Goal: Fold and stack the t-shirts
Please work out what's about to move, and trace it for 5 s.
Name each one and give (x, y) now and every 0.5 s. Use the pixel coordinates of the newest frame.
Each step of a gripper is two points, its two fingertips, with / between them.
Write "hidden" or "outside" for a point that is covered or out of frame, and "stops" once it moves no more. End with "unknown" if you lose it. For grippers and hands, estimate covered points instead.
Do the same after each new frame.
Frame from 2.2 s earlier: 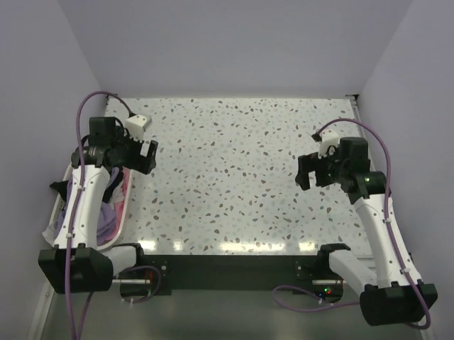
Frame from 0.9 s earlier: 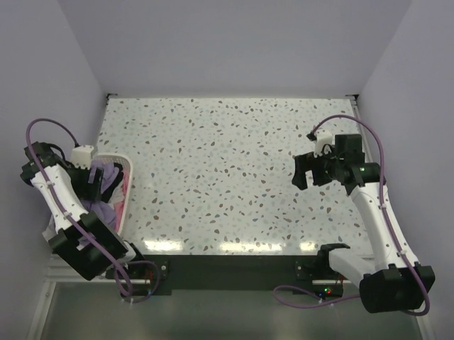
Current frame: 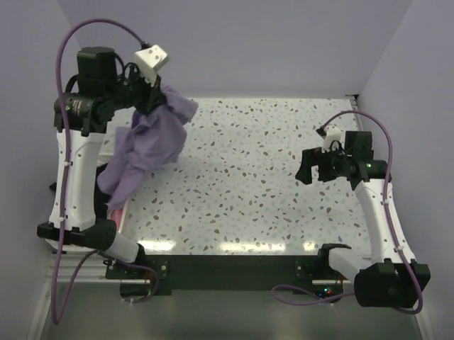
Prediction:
purple t-shirt: (148, 144) (223, 141) (263, 163) (267, 164) (265, 171) (258, 190) stops
robot's left gripper: (165, 97)/(166, 98) (148, 116)/(167, 127) (184, 170)/(194, 190) (199, 161)/(209, 174) (194, 177)/(194, 177) (166, 178)/(174, 188) (232, 157)/(231, 171) (255, 179)/(250, 188) (257, 184)/(252, 192) (253, 191)/(252, 191) (248, 166)/(248, 166)
robot's right gripper: (296, 176)/(318, 171) (301, 176)/(322, 171) (304, 179)/(324, 173) (309, 176)/(323, 172) (311, 178)/(311, 177) (304, 209)/(310, 199) (321, 182)/(328, 176) (331, 178)/(339, 174) stops

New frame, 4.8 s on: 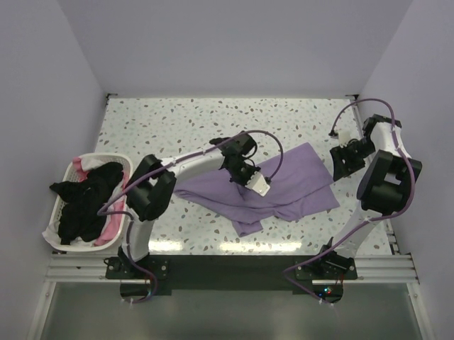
purple t-shirt: (258, 188) (254, 186) (253, 186) (253, 186) (253, 186) (253, 186) (255, 182) (267, 157) (264, 118) (249, 99) (234, 129)
robot's left gripper: (252, 185)/(252, 185) (212, 129)/(212, 129) (191, 132)/(191, 132) (189, 129)/(189, 129) (189, 130)/(189, 130) (189, 130)/(189, 130) (188, 129)/(188, 129) (176, 85)/(176, 85) (142, 39)/(142, 39) (110, 37)/(110, 37) (14, 49)/(14, 49)
robot's right gripper: (334, 180)/(343, 176) (334, 174)/(342, 168) (332, 177)/(337, 171) (332, 186)/(334, 180) (333, 179)/(334, 172) (330, 186)/(331, 177) (331, 172)/(331, 172) (344, 114)/(344, 113) (370, 72)/(371, 72) (401, 48)/(402, 47) (452, 67)/(453, 67)

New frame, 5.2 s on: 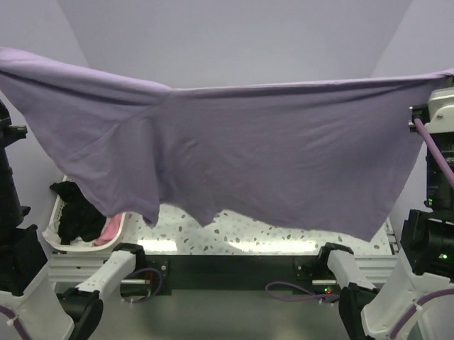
purple t-shirt: (227, 145) (250, 191) (251, 189) (251, 180) stops
robot's left gripper: outside (133, 85)/(133, 85) (173, 104)/(173, 104) (184, 100)/(184, 100) (188, 99)/(188, 99) (186, 93)/(193, 97) (175, 101)/(184, 105) (185, 113)/(193, 117) (185, 116)/(193, 120) stops
robot's right gripper: outside (358, 115)/(359, 115) (330, 134)/(331, 133) (333, 127)/(333, 127) (333, 126)/(333, 125) (331, 128)/(331, 127) (330, 126)/(331, 126) (327, 131)/(332, 126) (326, 125)/(332, 119) (318, 125)/(326, 119) (320, 124)/(329, 120)

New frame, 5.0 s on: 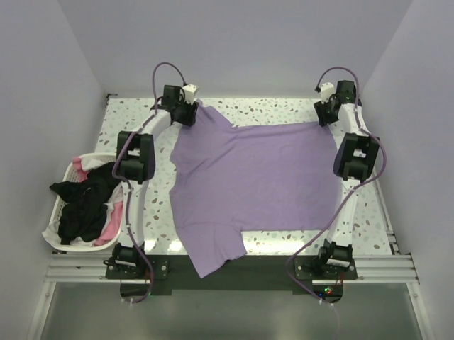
robot's left gripper: (186, 118)/(195, 121) (184, 118)/(194, 121) (183, 115)/(192, 118) (183, 116)/(191, 119) (184, 115)/(192, 118) (184, 115)/(192, 118) (184, 115)/(192, 118) (186, 115)/(192, 117) (193, 116)/(193, 116) (189, 107)/(189, 107) (186, 107)/(186, 107)
robot's right gripper: (320, 124)/(329, 120) (319, 122)/(324, 120) (320, 122)/(320, 122) (320, 122)/(320, 122) (315, 122)/(326, 119) (316, 121)/(327, 120) (320, 121)/(323, 121) (321, 122)/(321, 122) (320, 122)/(320, 122) (322, 122)/(322, 122) (332, 114)/(332, 114)

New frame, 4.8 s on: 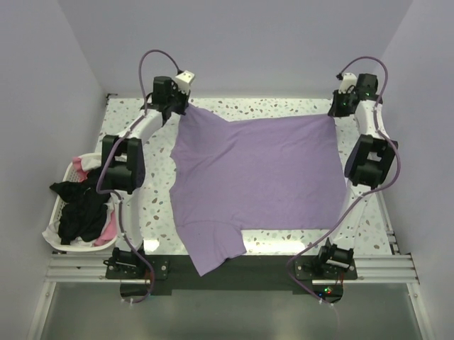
purple t-shirt: (252, 177) (252, 178) (253, 182) (253, 190) (253, 193) stops
robot's left gripper: (188, 104)/(188, 104) (184, 109)/(184, 109) (181, 121)/(181, 121) (179, 139)/(179, 139) (179, 159)/(179, 159) (180, 161)/(180, 161) (182, 163)/(187, 168) (183, 144)/(189, 148) (175, 145)/(183, 150) (178, 150)/(178, 150) (173, 146)/(180, 150)
robot's right gripper: (330, 114)/(330, 114) (331, 119)/(331, 119) (333, 122)/(334, 122) (333, 135)/(334, 135) (332, 144)/(333, 144) (334, 141)/(334, 141) (329, 155)/(339, 148) (329, 153)/(337, 147) (329, 156)/(337, 150) stops

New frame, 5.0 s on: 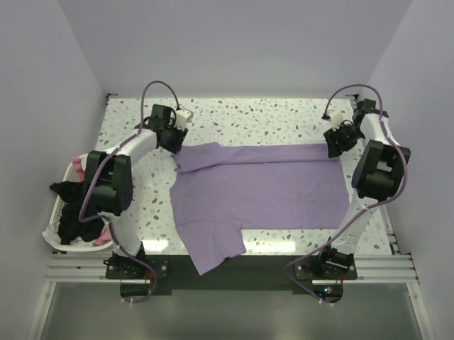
purple t-shirt: (253, 193) (253, 193) (253, 193) (253, 193) (253, 194) (253, 194) (253, 194) (249, 190) (245, 187) (243, 184) (243, 184)
robot's left gripper: (174, 146)/(180, 149) (172, 151)/(178, 154) (179, 150)/(179, 150) (188, 176)/(188, 176) (183, 195)/(182, 208) (184, 147)/(192, 156) (176, 141)/(185, 147) (171, 149)/(171, 149) (169, 134)/(172, 135) (162, 137)/(171, 150) (164, 184)/(169, 198)
robot's right gripper: (329, 157)/(337, 151) (329, 157)/(337, 151) (329, 157)/(336, 152) (331, 158)/(337, 153) (337, 163)/(343, 157) (330, 154)/(338, 148) (328, 152)/(335, 148) (331, 157)/(337, 154) (325, 151)/(333, 146) (323, 165)/(337, 150) (329, 228)/(334, 216)

